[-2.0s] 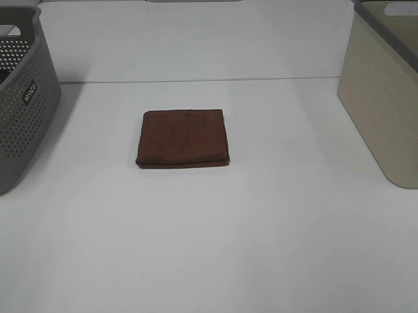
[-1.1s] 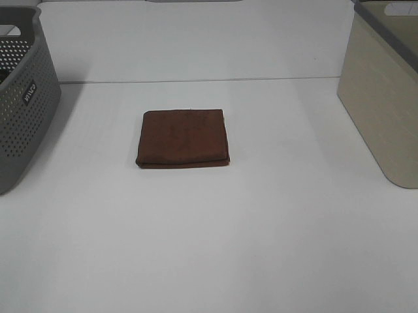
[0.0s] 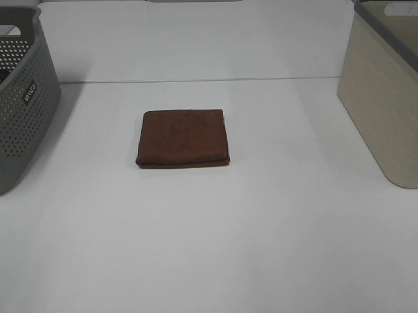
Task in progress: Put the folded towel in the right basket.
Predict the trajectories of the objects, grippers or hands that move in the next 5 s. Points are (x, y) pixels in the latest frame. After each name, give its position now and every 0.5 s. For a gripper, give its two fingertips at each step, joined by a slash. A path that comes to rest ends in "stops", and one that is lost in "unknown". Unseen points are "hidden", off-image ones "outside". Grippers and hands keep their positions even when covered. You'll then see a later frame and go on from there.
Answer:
black robot gripper: outside outside outside outside outside outside outside outside (244, 109)/(276, 115) (229, 122)/(258, 131) (207, 129)/(233, 142)

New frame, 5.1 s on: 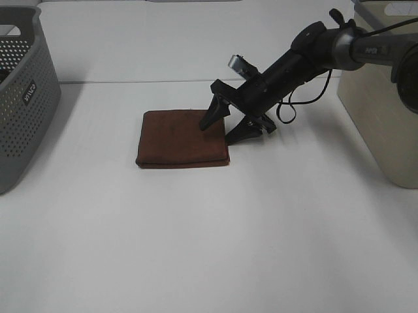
folded brown towel: (184, 138) (184, 138) (210, 103) (281, 40) (364, 12) hidden hidden hidden hidden hidden hidden
black robot gripper: (202, 128)/(227, 142) (211, 139)/(222, 141) (219, 86)/(227, 87) (239, 30)/(246, 31) outside outside outside outside outside outside outside

